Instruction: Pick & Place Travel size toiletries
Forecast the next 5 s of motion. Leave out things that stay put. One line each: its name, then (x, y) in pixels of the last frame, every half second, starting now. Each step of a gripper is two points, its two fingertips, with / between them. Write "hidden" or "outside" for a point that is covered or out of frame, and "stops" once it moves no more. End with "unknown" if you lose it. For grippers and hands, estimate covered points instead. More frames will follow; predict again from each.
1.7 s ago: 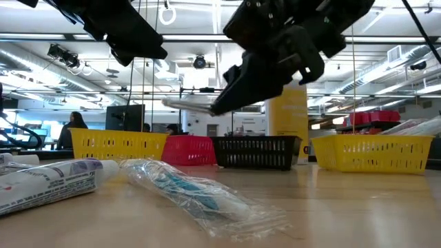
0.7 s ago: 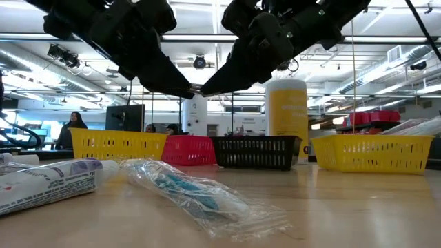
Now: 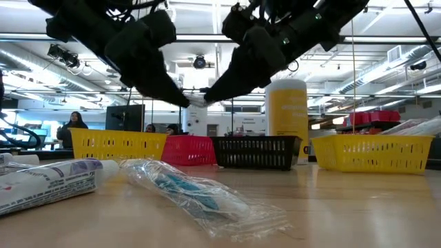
small white tube: (189, 99) (138, 107) hidden hidden hidden hidden hidden hidden hidden hidden hidden
white toothpaste tube: (11, 162) (11, 162) (11, 162) (11, 162) (11, 162) (11, 162) (11, 162) (11, 162) (6, 162) (66, 128) (127, 93)
robot's left gripper: (188, 105)/(188, 104) (126, 101)/(127, 100) (113, 136)/(116, 136) (110, 148)/(114, 149) (124, 125)/(128, 126) (88, 96)/(91, 89) (23, 104)/(23, 90) (13, 129)/(14, 115) outside outside (95, 118)/(95, 114)
robot's right gripper: (205, 99)/(206, 101) (211, 108)/(214, 111) (209, 106)/(212, 109) (209, 105)/(212, 109) (209, 105)/(212, 109) (208, 104)/(212, 109) (208, 102)/(212, 108) (209, 98)/(213, 106) (219, 103)/(221, 110) (230, 57)/(229, 71) (231, 56)/(230, 73)

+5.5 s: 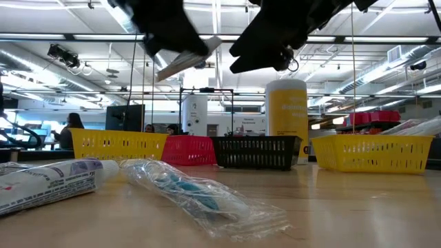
white toothpaste tube: (187, 59) (194, 44) (201, 28) (208, 12) (215, 17) (231, 44) (254, 96) (263, 120) hidden hidden hidden
robot's left gripper: (205, 57)/(206, 53) outside outside outside (222, 6)/(226, 2) (218, 20)/(227, 15) (204, 52)/(214, 49) (173, 90)/(179, 91) (158, 70)/(158, 68) (141, 63)/(139, 57) (145, 50)/(142, 43)
robot's right gripper: (232, 54)/(232, 70) (205, 14)/(210, 34) outside/(202, 14) (203, 13)/(205, 18) (210, 27)/(210, 28) (219, 46)/(219, 46) (273, 123)/(273, 123) (270, 137)/(273, 138) (261, 106)/(265, 110) (258, 78)/(260, 85) (250, 65)/(253, 76)

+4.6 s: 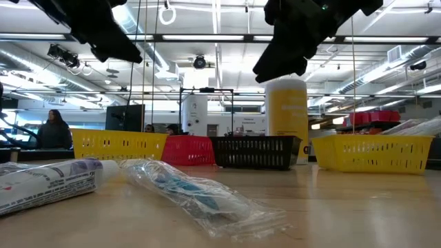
wrapped blue toothbrush: (195, 195) (195, 195) (195, 195) (195, 195) (195, 195) (196, 193) (199, 189) (202, 186) stops
small printed toiletry packet: (14, 169) (14, 169) (14, 169) (14, 169) (14, 169) (14, 169) (14, 169) (14, 169) (14, 169) (15, 168) (29, 160)
robot's left gripper: (141, 60)/(139, 54) (144, 51)/(141, 43) (142, 51)/(137, 41) (137, 22)/(129, 7) (127, 15)/(118, 1) (129, 16)/(120, 2) (128, 18)/(119, 4) (98, 84)/(91, 73) (71, 163)/(61, 156) (64, 187)/(54, 186) (95, 132)/(92, 130)
robot's right gripper: (254, 74)/(257, 82) (250, 61)/(252, 73) (235, 30)/(236, 58) (192, 60)/(202, 93) (166, 156)/(189, 172) (155, 161)/(178, 173) (166, 185)/(180, 186) (163, 186)/(181, 188) (163, 164)/(183, 168) (163, 164)/(183, 168) (161, 134)/(180, 144)

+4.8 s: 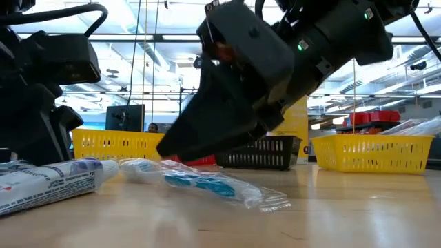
wrapped blue toothbrush: (202, 183) (202, 183) (202, 183) (202, 183) (202, 183) (202, 183) (202, 183) (202, 183) (200, 182) (197, 176) (197, 155)
small printed toiletry packet: (17, 167) (48, 148) (80, 128) hidden hidden hidden hidden hidden hidden hidden hidden
robot's left gripper: (68, 177)/(64, 176) (126, 96)/(127, 95) (124, 132)/(127, 132) (121, 144)/(126, 146) (136, 122)/(141, 121) (126, 95)/(125, 88) (94, 53)/(82, 30) (86, 42)/(69, 17) (87, 46)/(69, 22) stops
robot's right gripper: (162, 151)/(182, 157) (164, 119)/(182, 130) (167, 110)/(182, 122) (167, 111)/(183, 123) (181, 100)/(193, 113) (191, 74)/(199, 93) (181, 31)/(185, 67) (192, 98)/(201, 119) (171, 158)/(189, 165) (177, 188)/(188, 187) (200, 158)/(202, 158)

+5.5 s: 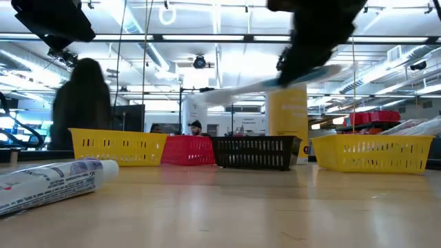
wrapped blue toothbrush: (274, 85) (321, 99) (369, 113) (407, 124) (409, 124) stops
white and purple toothpaste tube: (52, 183) (52, 183) (52, 183) (52, 183) (52, 183) (52, 183) (52, 183) (51, 182) (49, 178) (62, 173) (131, 150)
robot's left gripper: (91, 39)/(73, 14) (102, 31)/(84, 5) (122, 40)/(110, 20) (127, 47)/(116, 27) (129, 49)/(120, 28) (116, 50)/(105, 19) (103, 120)/(92, 88) (98, 153)/(95, 142) (82, 190)/(71, 191) (86, 190)/(78, 193) (156, 139)/(156, 137)
robot's right gripper: (277, 85)/(276, 87) (402, 81)/(400, 81) (398, 117)/(396, 117) (386, 135)/(379, 133) (336, 94)/(327, 98) (265, 21)/(250, 40) (264, 39)/(248, 54) (262, 39)/(249, 54) (263, 39)/(249, 55) (262, 38)/(249, 55) (305, 67)/(290, 79)

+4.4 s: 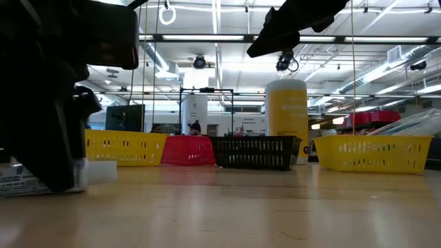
white and purple toothpaste tube: (48, 177) (117, 155) (186, 132) (243, 117) (249, 130) hidden hidden hidden hidden hidden hidden
robot's left gripper: (82, 190)/(71, 194) (132, 156)/(131, 155) (253, 89)/(254, 86) (254, 116)/(255, 115) (256, 132)/(257, 131) (244, 100)/(243, 93) (141, 78)/(134, 64) outside outside outside outside
robot's right gripper: (262, 38)/(249, 54) (292, 58)/(277, 72) (341, 88)/(328, 96) (331, 88)/(320, 94) (317, 77)/(309, 86) (319, 74)/(312, 85) (316, 71)/(311, 83) (296, 52)/(293, 68) (281, 37)/(279, 55) stops

